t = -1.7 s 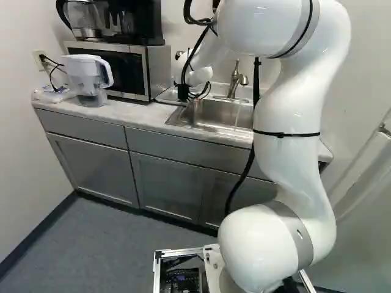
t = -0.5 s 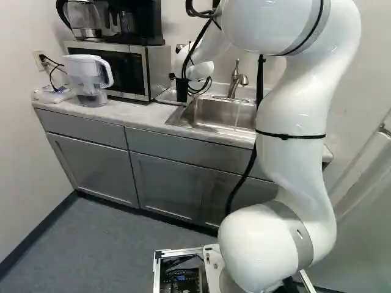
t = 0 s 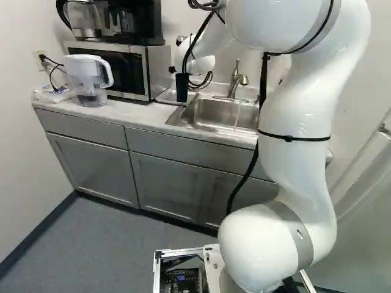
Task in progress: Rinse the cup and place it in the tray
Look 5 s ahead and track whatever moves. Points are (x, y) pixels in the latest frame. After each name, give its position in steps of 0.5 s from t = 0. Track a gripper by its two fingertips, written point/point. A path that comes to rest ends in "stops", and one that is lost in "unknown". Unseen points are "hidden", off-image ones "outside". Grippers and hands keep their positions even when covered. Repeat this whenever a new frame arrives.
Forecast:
black gripper with orange tips: (172, 71)/(196, 73) (172, 65)/(197, 67) (173, 58)/(197, 60) (181, 58)/(206, 60) (190, 58)/(214, 61) (199, 59)/(223, 61) (206, 59)/(231, 62) (211, 55)/(235, 58) (214, 49)/(238, 53) stops

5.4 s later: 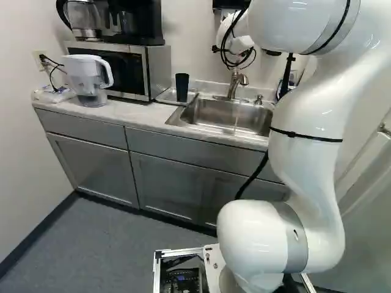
black gripper with orange tips: (214, 52)/(239, 57) (214, 53)/(238, 60) (213, 56)/(236, 64) (212, 59)/(234, 69) (211, 60)/(234, 71) (207, 59)/(229, 71) (204, 63)/(228, 73) (204, 72)/(230, 76) (204, 81)/(231, 83) (209, 85)/(236, 88) (216, 87)/(245, 90)

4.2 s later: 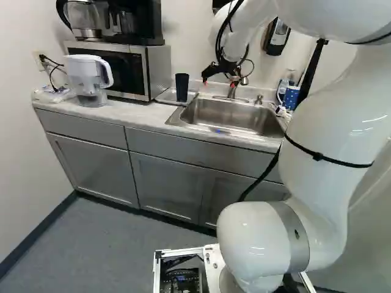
dark blue cup: (182, 87) (182, 87) (182, 87) (182, 87) (182, 87) (183, 86) (184, 85) (186, 83) (187, 81) (190, 79) (191, 78)
black gripper with orange tips: (205, 84)/(232, 86) (212, 86)/(240, 89) (219, 87)/(248, 91) (226, 89)/(256, 93) stops

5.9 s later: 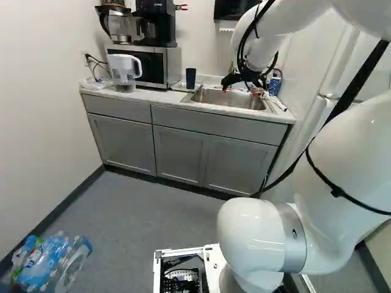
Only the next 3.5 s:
black gripper with orange tips: (224, 92)/(254, 96) (221, 96)/(251, 101) (216, 103)/(247, 107) (210, 112)/(243, 116) (205, 120)/(241, 125) (202, 128)/(240, 133) (200, 134)/(239, 140) (199, 136)/(239, 142)

